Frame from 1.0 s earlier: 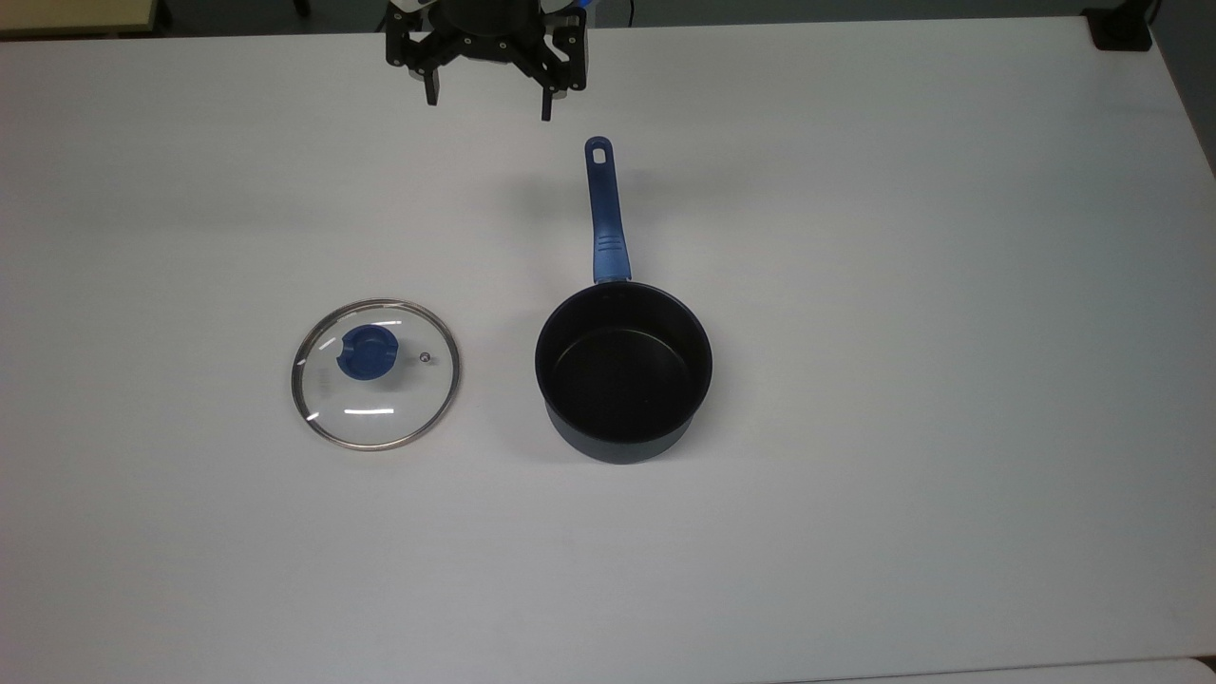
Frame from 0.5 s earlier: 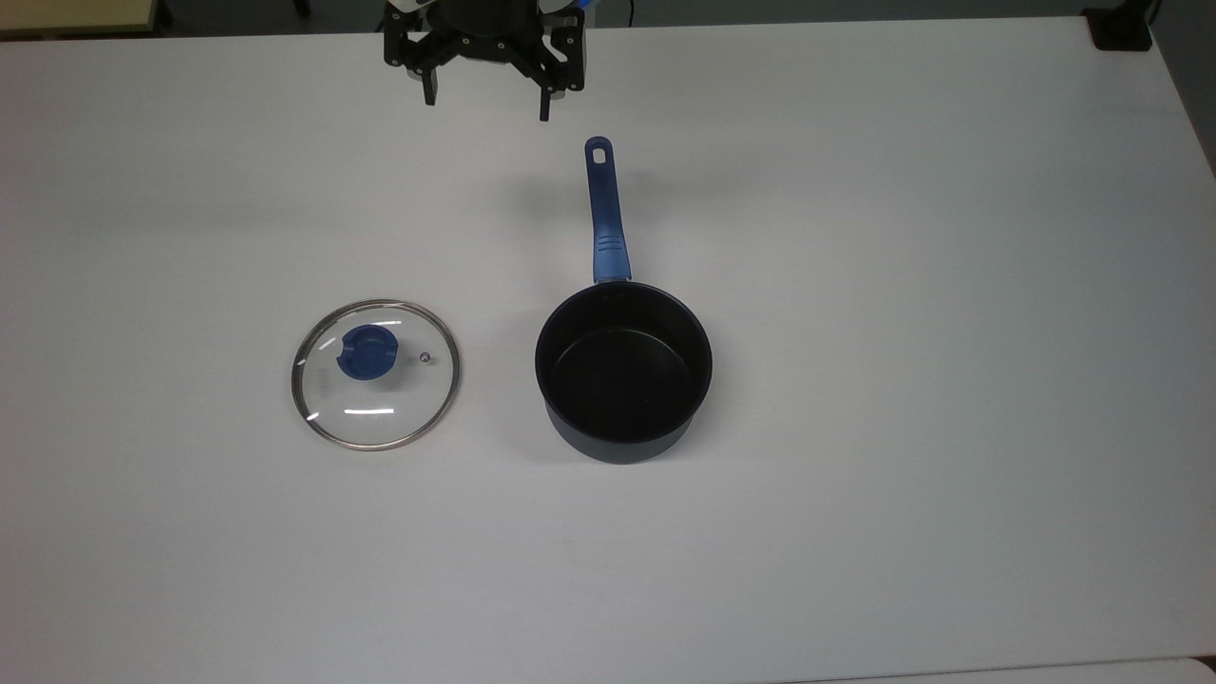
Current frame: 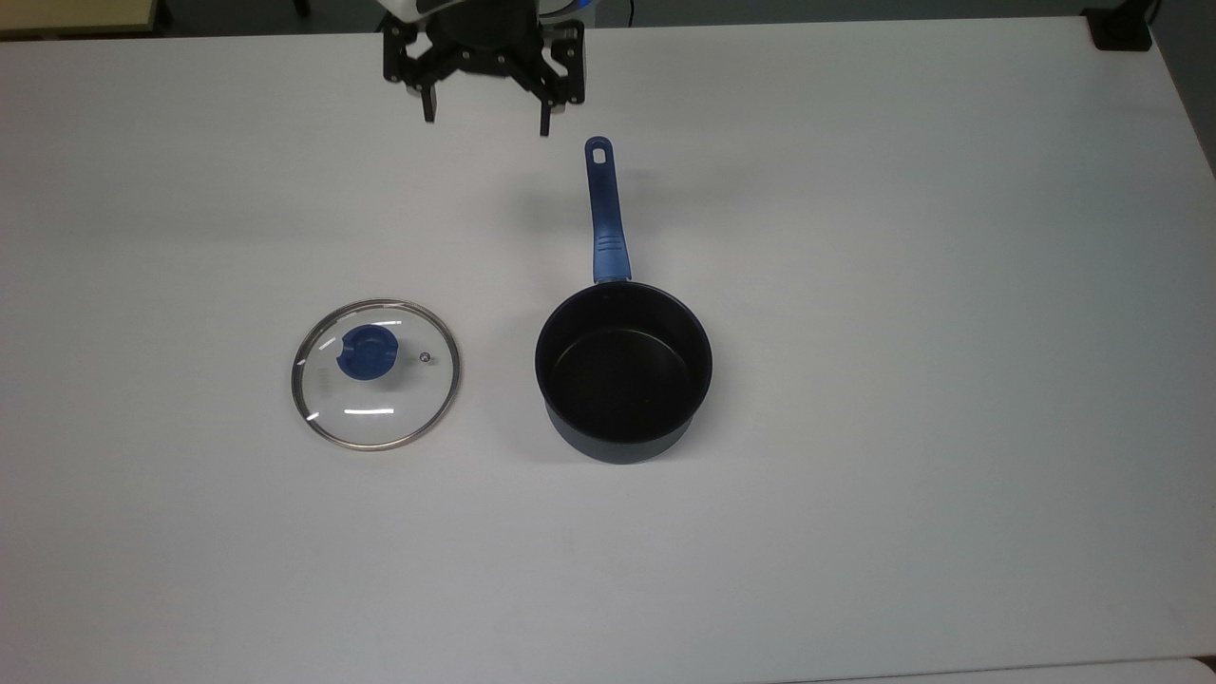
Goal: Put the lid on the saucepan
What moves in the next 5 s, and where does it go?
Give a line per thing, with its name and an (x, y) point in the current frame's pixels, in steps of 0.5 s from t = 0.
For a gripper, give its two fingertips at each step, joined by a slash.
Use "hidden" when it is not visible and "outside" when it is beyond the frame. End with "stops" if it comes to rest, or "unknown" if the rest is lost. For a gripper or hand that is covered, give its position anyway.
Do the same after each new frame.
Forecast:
glass lid with blue knob: (376, 372) (376, 372) (376, 372) (376, 372) (376, 372) (375, 374) (395, 374) (503, 360) (597, 358) (629, 358) (625, 359)
gripper: (434, 117)/(538, 129) (450, 192)/(551, 201) (419, 251)/(518, 260) (293, 279)/(386, 294) (316, 336)/(400, 348) (337, 348)/(404, 358) (343, 357)/(399, 364) (536, 323)/(598, 324) (604, 331)/(664, 330) (597, 339)/(665, 337) (521, 269)/(622, 274)

